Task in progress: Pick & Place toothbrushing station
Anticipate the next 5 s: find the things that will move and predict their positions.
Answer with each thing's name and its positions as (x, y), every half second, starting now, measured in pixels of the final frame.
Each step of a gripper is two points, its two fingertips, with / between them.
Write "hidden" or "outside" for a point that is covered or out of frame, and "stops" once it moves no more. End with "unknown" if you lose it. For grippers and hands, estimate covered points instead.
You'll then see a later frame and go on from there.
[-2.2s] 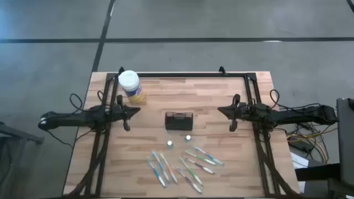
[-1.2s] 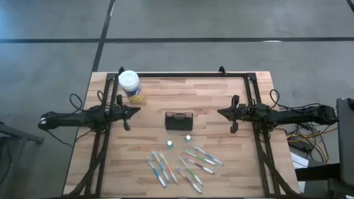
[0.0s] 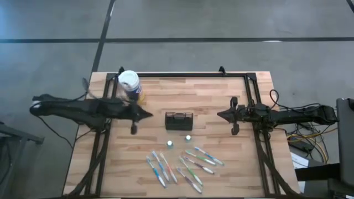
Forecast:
teal toothpaste tube with white cap: (170, 145) (170, 145) (170, 145) hidden hidden hidden hidden hidden (166, 136) (153, 128) (147, 127)
robot's left gripper: (154, 116)/(154, 116) (166, 129)/(165, 131) (173, 134)/(171, 141) (174, 140)/(172, 147) (173, 140)/(170, 148) (174, 140)/(171, 148) (174, 141)/(172, 146) (174, 141)/(172, 145) (166, 132)/(164, 136) (146, 124)/(145, 128) (140, 122)/(139, 126)

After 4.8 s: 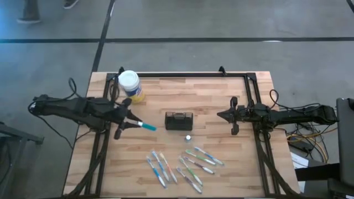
teal toothpaste tube with white cap: (147, 126) (148, 128) (148, 124) (160, 122) (172, 120) (176, 120) (177, 121) (178, 122) hidden hidden hidden
robot's left gripper: (141, 121)/(140, 125) (141, 124)/(140, 128) (141, 119)/(140, 123) (152, 111)/(152, 116) (173, 115)/(172, 118) (176, 116)/(176, 119) (177, 116)/(176, 120) (178, 118)/(177, 121) (179, 120)/(178, 123) stops

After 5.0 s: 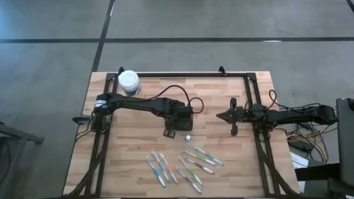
robot's left gripper: (180, 121)/(179, 125) (180, 122)/(179, 125) (180, 122)/(179, 125) (180, 121)/(179, 124) (180, 120)/(179, 124) (181, 120)/(179, 125) (179, 115)/(177, 120) (154, 93)/(154, 94) (142, 110)/(142, 110) (139, 116)/(139, 116) (140, 116)/(140, 117)

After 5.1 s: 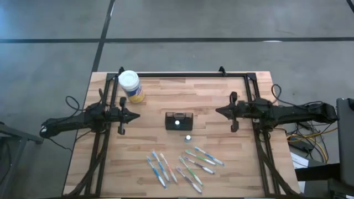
teal toothpaste tube with white cap: (188, 139) (188, 139) (188, 139) (188, 139) (188, 139) hidden hidden hidden (188, 125) (207, 119) (213, 119)
robot's right gripper: (215, 110)/(215, 110) (199, 118)/(198, 116) (187, 136)/(184, 129) (188, 141)/(185, 134) (186, 144)/(184, 136) (187, 143)/(185, 137) (188, 142)/(187, 138) (187, 140)/(186, 137) (192, 127)/(191, 123) (216, 119)/(215, 115) (221, 121)/(220, 117)

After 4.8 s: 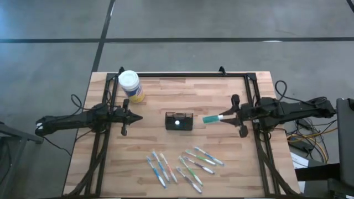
teal toothpaste tube with white cap: (213, 119) (213, 119) (213, 119) (212, 117) (205, 113) (193, 109) (185, 117) (182, 121) stops
robot's right gripper: (220, 120)/(220, 116) (220, 120)/(219, 117) (220, 120)/(219, 117) (220, 121)/(219, 117) (211, 114)/(211, 111) (195, 110)/(195, 107) (186, 118)/(185, 114) (184, 120)/(182, 117) (183, 120)/(182, 117) (183, 122)/(181, 119) (182, 123)/(181, 120)

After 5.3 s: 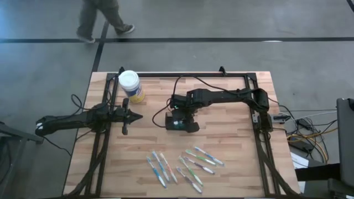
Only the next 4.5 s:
robot's right gripper: (182, 123)/(181, 120) (181, 123)/(180, 121) (182, 124)/(181, 121) (182, 125)/(180, 120) (190, 118)/(188, 112) (207, 104)/(206, 101) (215, 113)/(215, 112) (217, 119)/(217, 119) (215, 122)/(215, 122) (212, 126)/(212, 126)

